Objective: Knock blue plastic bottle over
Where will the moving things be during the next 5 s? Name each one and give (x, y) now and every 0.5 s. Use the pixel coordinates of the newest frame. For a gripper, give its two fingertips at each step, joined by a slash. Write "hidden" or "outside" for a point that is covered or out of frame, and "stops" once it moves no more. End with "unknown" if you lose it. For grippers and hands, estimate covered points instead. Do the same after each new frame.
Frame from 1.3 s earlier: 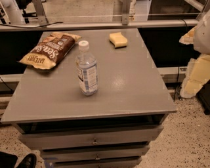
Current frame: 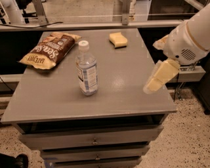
clear plastic bottle with blue label: (87, 70) (87, 70) (87, 70) (87, 70) (87, 70) (88, 69) (94, 61) (100, 51) (99, 53) (99, 70) (102, 79)
robot gripper with yellow fingers: (147, 91)/(154, 45) (126, 90)/(136, 48) (105, 90)/(119, 51) (89, 88)/(103, 54) (81, 82)/(93, 59) (78, 77)/(86, 62) (85, 70)/(92, 55) (92, 61)/(98, 46) (94, 65)/(96, 49) (98, 81)/(96, 63) (104, 91)/(98, 71)

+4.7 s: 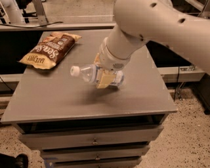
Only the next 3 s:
clear plastic bottle with blue label: (99, 75) (103, 81) (106, 84) (108, 87) (110, 89) stops
robot gripper with yellow fingers: (100, 87)/(95, 67) (105, 92)/(100, 73) (110, 97)/(99, 72) (114, 102)/(96, 67) (119, 106)/(94, 63) (131, 99)/(111, 55) (147, 91)/(135, 47)

